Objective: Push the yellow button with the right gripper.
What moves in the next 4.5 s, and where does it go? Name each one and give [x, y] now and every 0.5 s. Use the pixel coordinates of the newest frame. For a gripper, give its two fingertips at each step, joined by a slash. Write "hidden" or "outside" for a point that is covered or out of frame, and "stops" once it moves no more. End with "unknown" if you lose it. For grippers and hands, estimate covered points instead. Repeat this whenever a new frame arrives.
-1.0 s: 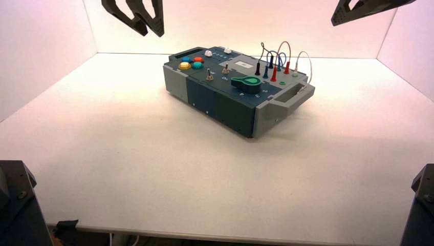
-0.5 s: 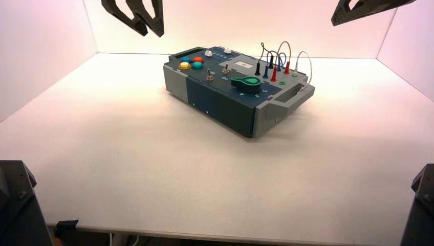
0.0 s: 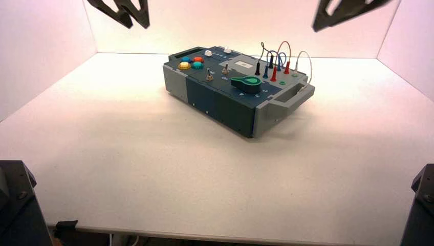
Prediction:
robot's left gripper: [117, 22]/[150, 23] [106, 12]/[140, 11] outside outside outside outside outside outside outside outside
robot's right gripper: [311, 24]/[353, 14] [235, 19]/[266, 12] [211, 31]/[217, 29] [189, 41]/[189, 41] [187, 51]/[187, 51] [187, 57]/[187, 57] [187, 60]/[187, 60] [186, 59]/[187, 59] [189, 31]/[190, 31] outside

